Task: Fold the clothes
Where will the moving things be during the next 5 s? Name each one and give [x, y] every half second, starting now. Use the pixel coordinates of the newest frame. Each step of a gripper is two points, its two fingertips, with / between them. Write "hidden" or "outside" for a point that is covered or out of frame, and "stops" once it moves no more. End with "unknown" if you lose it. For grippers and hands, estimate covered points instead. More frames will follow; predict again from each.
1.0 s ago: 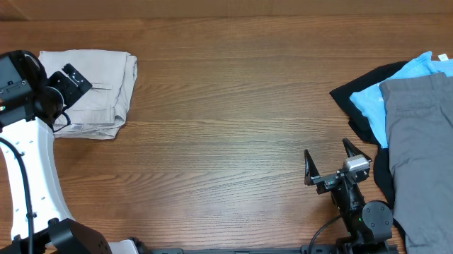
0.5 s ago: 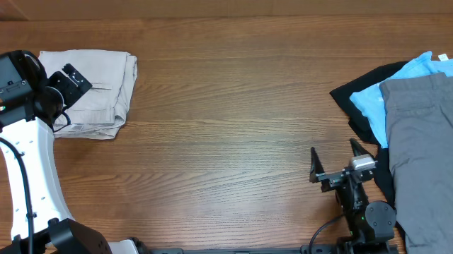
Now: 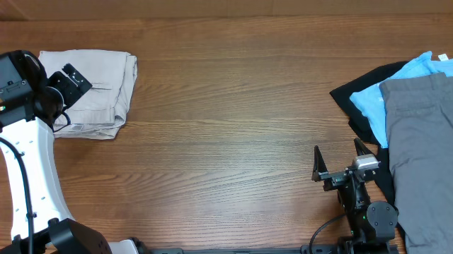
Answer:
robot's left gripper: [56, 106]/[82, 79] [56, 106]/[82, 79] [67, 91]/[108, 73] [60, 181]/[109, 173] [95, 183]/[133, 172] [102, 142]/[136, 137] [118, 148]/[149, 143] [120, 148]/[158, 148] stops

